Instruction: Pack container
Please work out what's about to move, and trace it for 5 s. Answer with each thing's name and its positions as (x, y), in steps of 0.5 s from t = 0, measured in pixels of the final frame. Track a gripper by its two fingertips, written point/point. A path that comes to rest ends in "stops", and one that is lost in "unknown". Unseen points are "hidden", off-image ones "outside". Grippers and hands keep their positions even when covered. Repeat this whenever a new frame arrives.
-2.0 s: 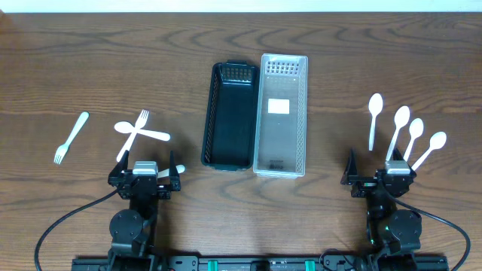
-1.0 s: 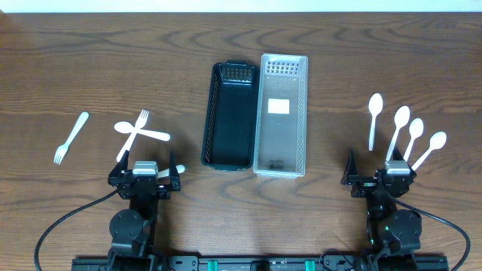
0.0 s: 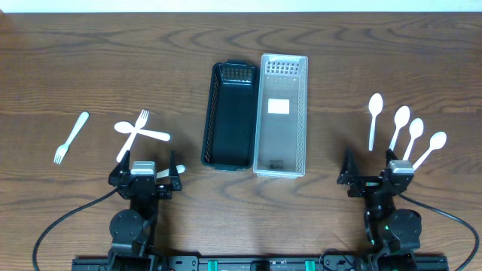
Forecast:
robot's left gripper: (130, 152)/(171, 153) (119, 126)/(164, 126) (135, 103)/(178, 106) (134, 116)/(176, 118) (134, 120)/(176, 122) stops
robot's right gripper: (349, 150)/(387, 151) (352, 134)/(390, 133) (351, 94)/(395, 94) (374, 78)/(416, 84) (362, 100)/(397, 107) (358, 104)/(391, 110) (355, 113)/(386, 119) (357, 121)/(379, 126) (362, 123)/(374, 126) (368, 123)/(370, 123) (368, 122)/(370, 122)

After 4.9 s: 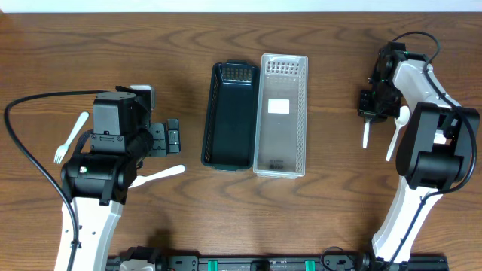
white plastic spoon: (368, 119) (371, 88) (300, 70) (284, 107) (279, 116) stops
white plastic spoon: (397, 132) (397, 132) hidden (397, 132) (397, 132) (397, 132) (397, 132) (395, 131) (393, 131) (391, 130) (387, 102)
robot's right gripper: (368, 122)/(369, 122) (369, 87)/(370, 87) (297, 77)/(298, 77) (282, 113)/(283, 113) (279, 96)/(293, 96) (422, 53)/(455, 69) (395, 111)/(420, 125) (383, 121)/(407, 133) (384, 126)/(399, 134) (390, 130)/(392, 130) (387, 113)/(387, 113)

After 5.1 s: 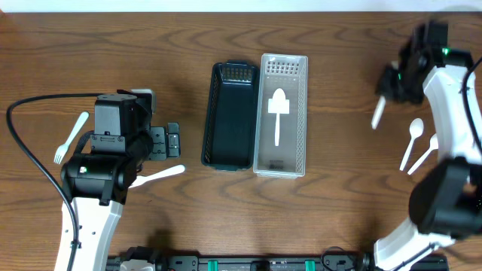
white plastic spoon: (386, 95) (300, 75) (279, 117) stops
robot's right gripper: (384, 89)/(384, 89) (298, 78)/(298, 78) (275, 110)/(287, 111) (304, 62)/(321, 64) (451, 83)/(474, 97) (423, 123)/(444, 137) (409, 133)/(429, 146) (409, 129)/(429, 143) (406, 133)/(425, 146) (413, 139)/(417, 142) (406, 140)/(407, 141)

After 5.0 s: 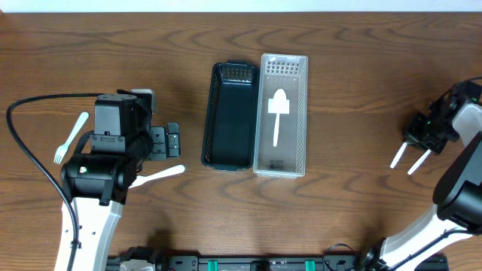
white plastic spoon: (407, 142) (346, 93) (302, 94) (282, 116) (282, 119) (283, 123) stops
white plastic spoon: (428, 152) (428, 152) (428, 152) (428, 152) (428, 152) (428, 152) (428, 152) (428, 152) (428, 152) (427, 151) (418, 141)
robot's right gripper: (406, 140)/(407, 141) (365, 64)/(366, 65) (281, 99)/(281, 99) (277, 111)/(287, 111) (337, 46)/(349, 49) (455, 100)/(465, 112) (426, 135)/(437, 148) (419, 136)/(436, 154) (419, 141)/(436, 158) (425, 146)/(432, 153) (427, 149)/(427, 150)

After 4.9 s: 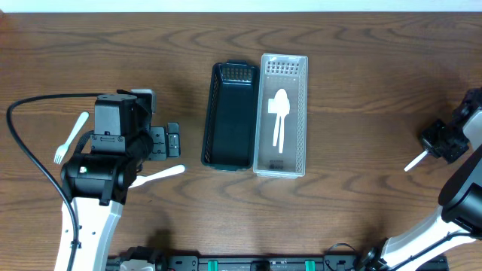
white plastic spoon: (427, 151) (381, 99) (313, 82) (281, 120) (279, 128) stops
robot's left gripper: (134, 128)/(176, 130) (134, 129)/(176, 131) (134, 132)/(176, 134) (134, 133)/(176, 135) (130, 133)/(173, 135) (89, 149)/(133, 134) (48, 150)/(73, 115) (34, 116)/(77, 115) (33, 142)/(71, 147) (45, 148)/(80, 154) (46, 147)/(80, 155)
robot's right gripper: (429, 150)/(429, 150) (409, 105)/(409, 105) (306, 76)/(309, 77) (279, 113)/(286, 114) (277, 90)/(290, 91) (376, 44)/(406, 57) (398, 54)/(429, 68) (390, 57)/(421, 70) (390, 62)/(421, 76) (390, 66)/(420, 81) (390, 67)/(420, 82)

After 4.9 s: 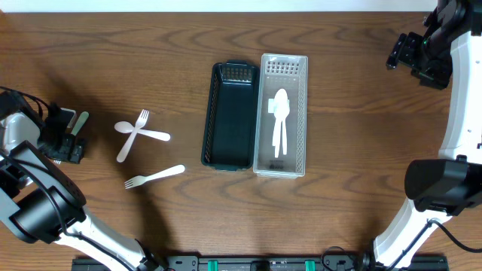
pale green plastic fork: (72, 139) (72, 139) (72, 139) (72, 139) (72, 139) (73, 139) (73, 139) (71, 139) (115, 126) (160, 113) (206, 102)
robot's left gripper: (46, 147)/(80, 155) (50, 147)/(82, 156) (52, 146)/(82, 153) (54, 148)/(82, 154) (60, 148)/(78, 152) (63, 149)/(75, 150) (65, 149)/(72, 149) (65, 149)/(72, 149) (69, 147)/(76, 145) (107, 118)/(115, 118) (203, 114)/(211, 116)

